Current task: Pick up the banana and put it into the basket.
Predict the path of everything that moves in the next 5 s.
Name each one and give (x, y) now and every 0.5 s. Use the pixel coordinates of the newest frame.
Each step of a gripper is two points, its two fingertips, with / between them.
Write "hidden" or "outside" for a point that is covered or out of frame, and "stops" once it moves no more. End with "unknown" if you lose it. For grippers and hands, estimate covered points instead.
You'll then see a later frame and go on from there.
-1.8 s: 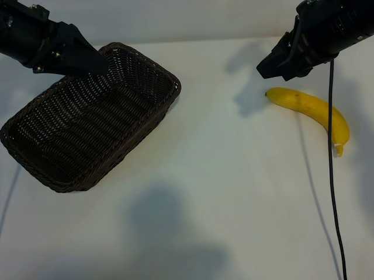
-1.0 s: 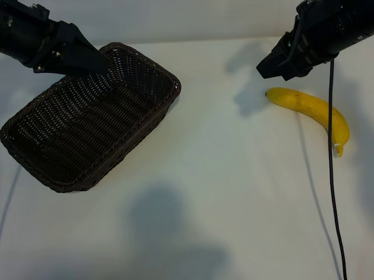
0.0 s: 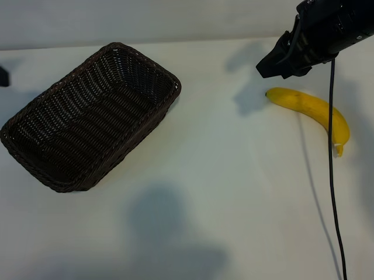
dark brown wicker basket: (91, 118) (91, 118) (92, 117) (106, 110) (128, 108) (159, 113) (178, 117) (183, 117) stops
robot's left gripper: outside/(8, 81) outside outside/(6, 142) (34, 165)/(49, 147) (38, 98)/(45, 93) (77, 106)/(85, 104) (115, 116)/(123, 114) (118, 120)/(126, 118) (116, 120)/(133, 115) (89, 111)/(111, 106) (69, 62)/(89, 55)

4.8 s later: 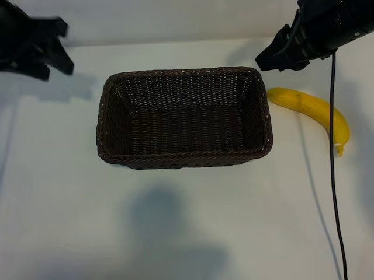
yellow banana: (314, 113) (314, 113) (314, 113) (314, 113) (313, 113) (312, 113) (323, 43) (237, 57) (202, 96) (209, 134) (206, 132)
robot's left gripper: (50, 78)/(73, 72) (76, 73)/(95, 67) (77, 73)/(96, 68) (77, 73)/(96, 68) (77, 72)/(96, 66) (76, 70)/(95, 65) (76, 66)/(95, 61) (76, 70)/(95, 65) (77, 76)/(96, 71) (81, 76)/(99, 71) (81, 77)/(99, 71)
robot's right gripper: (260, 63)/(276, 51) (296, 96)/(306, 77) (297, 105)/(309, 89) (307, 97)/(319, 81) (317, 114)/(331, 101) (312, 123)/(326, 111) (321, 58)/(337, 47) (236, 70)/(250, 58) (200, 115)/(213, 104) (203, 116)/(222, 103) (215, 73)/(232, 55)

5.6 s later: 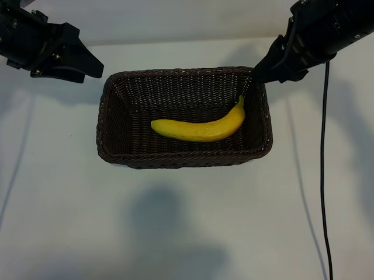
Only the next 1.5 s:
robot's right gripper: (257, 76)/(273, 59) (261, 85)/(274, 66) (274, 93)/(284, 73) (280, 84)/(290, 65)

